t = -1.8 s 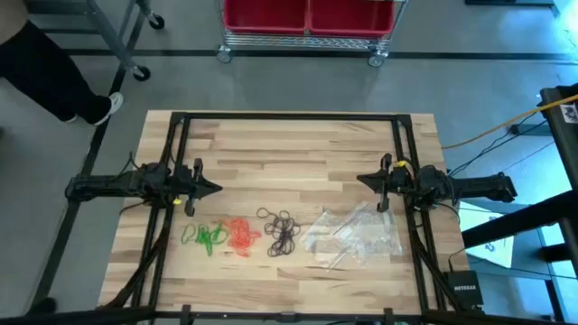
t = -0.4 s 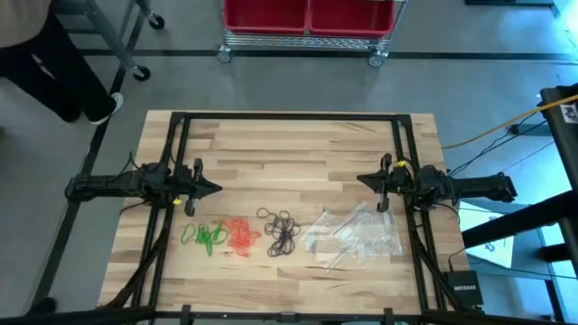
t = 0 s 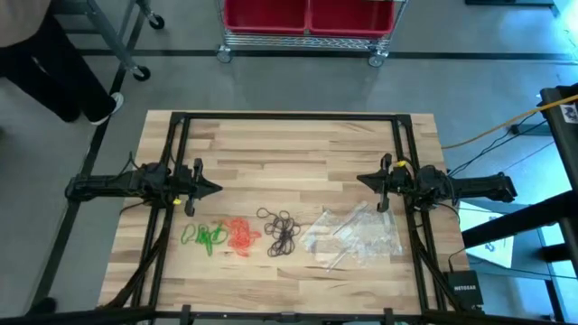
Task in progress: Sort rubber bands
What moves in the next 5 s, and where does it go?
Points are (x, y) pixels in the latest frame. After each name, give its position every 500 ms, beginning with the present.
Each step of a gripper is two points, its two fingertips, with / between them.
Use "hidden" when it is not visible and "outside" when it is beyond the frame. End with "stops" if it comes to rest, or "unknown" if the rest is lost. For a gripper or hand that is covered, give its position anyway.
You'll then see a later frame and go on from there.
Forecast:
clear plastic zip bag: (327, 239) (327, 239) (327, 239) (327, 239) (327, 239) (327, 240) (323, 229) (317, 212) stops
robot's left gripper: (222, 190)/(222, 190) (217, 180)/(217, 180) (229, 170)/(229, 170) (285, 189)/(285, 189) (319, 219)/(319, 219) (322, 225)/(322, 225) (313, 212)/(313, 212) (305, 190)/(305, 190) (307, 200)/(307, 200) (299, 200)/(299, 200) (300, 199)/(300, 199)
robot's right gripper: (356, 178)/(356, 178) (357, 178)/(357, 178) (358, 177)/(358, 177) (360, 175)/(360, 175) (357, 178)/(357, 178) (356, 180)/(356, 180) (356, 178)/(356, 178) (350, 179)/(350, 179) (336, 181)/(339, 176) (323, 193)/(326, 186) (315, 202)/(316, 197)

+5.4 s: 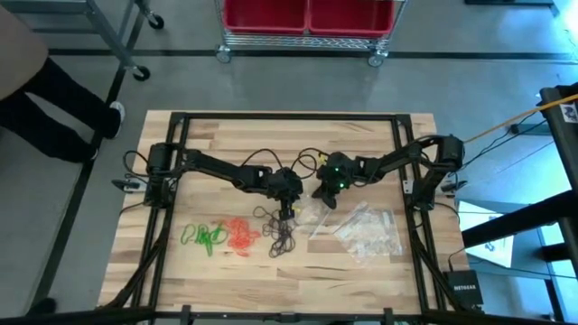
clear plastic zip bag: (312, 214) (304, 199) (301, 183) (304, 187) (305, 188) (304, 186) (302, 185) (301, 186) stops
robot's left gripper: (300, 198)/(300, 198) (297, 172)/(297, 172) (294, 165)/(297, 171) (294, 162)/(297, 170) (297, 166)/(299, 174) (303, 172)/(303, 181) (306, 178)/(306, 178) (298, 186)/(298, 186) (299, 188)/(299, 188) (298, 189)/(298, 189) (297, 181)/(297, 184)
robot's right gripper: (315, 200)/(316, 200) (314, 183)/(314, 183) (316, 171)/(316, 171) (315, 175)/(315, 175) (315, 174)/(315, 174) (314, 172)/(314, 172) (314, 173)/(314, 173) (317, 179)/(317, 170) (303, 185)/(302, 176) (298, 183)/(297, 179) (298, 176)/(298, 176)

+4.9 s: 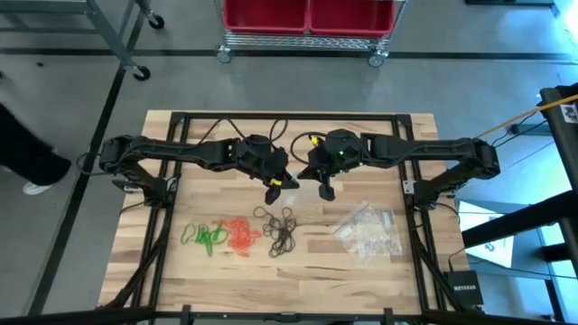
robot's left gripper: (298, 185)/(298, 186) (293, 168)/(293, 174) (297, 165)/(298, 171) (298, 166)/(298, 170) (296, 169)/(296, 170) (296, 171)/(296, 172) (296, 171)/(296, 172) (296, 171)/(296, 171) (296, 171)/(296, 171) (293, 172)/(293, 173) (284, 180)/(284, 180)
robot's right gripper: (298, 178)/(298, 178) (299, 175)/(299, 175) (298, 174)/(298, 174) (298, 174)/(298, 174) (298, 174)/(298, 174) (298, 173)/(298, 173) (302, 168)/(303, 161) (300, 172)/(300, 165) stops

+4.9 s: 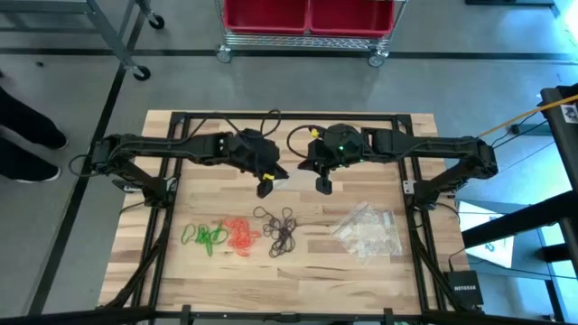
robot's left gripper: (287, 177)/(287, 178) (271, 189)/(272, 189) (271, 191)/(271, 192) (271, 182)/(272, 190) (269, 165)/(271, 173) (276, 170)/(277, 179) (275, 172)/(276, 180) (257, 183)/(258, 191) (259, 180)/(261, 189) (257, 174)/(259, 183) (241, 148)/(241, 150)
robot's right gripper: (299, 166)/(299, 166) (299, 166)/(299, 166) (299, 166)/(299, 166) (299, 166)/(299, 166) (292, 174)/(292, 174) stops

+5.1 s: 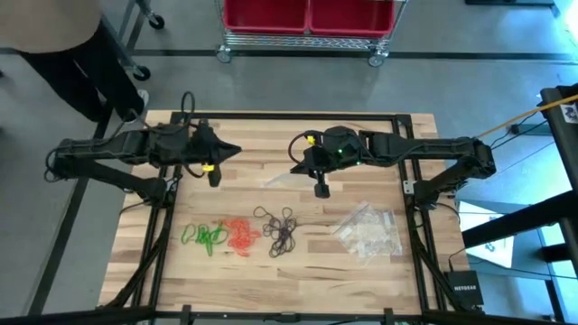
robot's left gripper: (241, 149)/(241, 149) (242, 147)/(242, 148) (241, 143)/(244, 153) (251, 177)/(253, 184) (265, 156)/(267, 164) (246, 180)/(248, 188) (264, 166)/(266, 174) (265, 165)/(266, 173) (272, 173)/(273, 180) stops

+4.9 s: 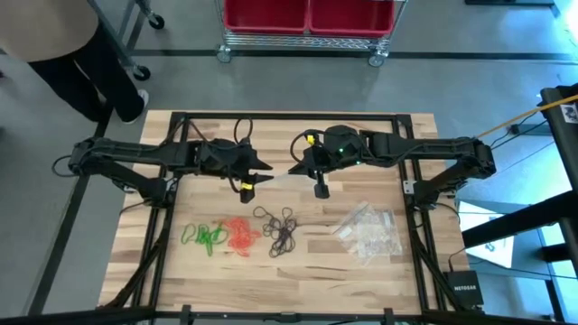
clear plastic zip bag: (284, 181) (283, 181) (283, 181) (283, 176) (282, 164) (278, 165) (275, 167) (274, 168) (273, 163) stops
robot's left gripper: (272, 169)/(273, 177) (272, 170)/(273, 178) (273, 171)/(274, 178) (278, 176)/(278, 179) (268, 161)/(268, 161) (270, 166)/(270, 166) (270, 167)/(270, 167) (270, 166)/(270, 166) (269, 147)/(269, 147) stops
robot's right gripper: (289, 173)/(289, 173) (289, 172)/(289, 172) (289, 172)/(289, 172) (287, 173)/(287, 173) (295, 155)/(296, 146) (274, 174)/(272, 164) (271, 172)/(268, 163) (278, 175)/(275, 168) (274, 180)/(274, 180) (273, 184)/(273, 184) (274, 189)/(274, 189)

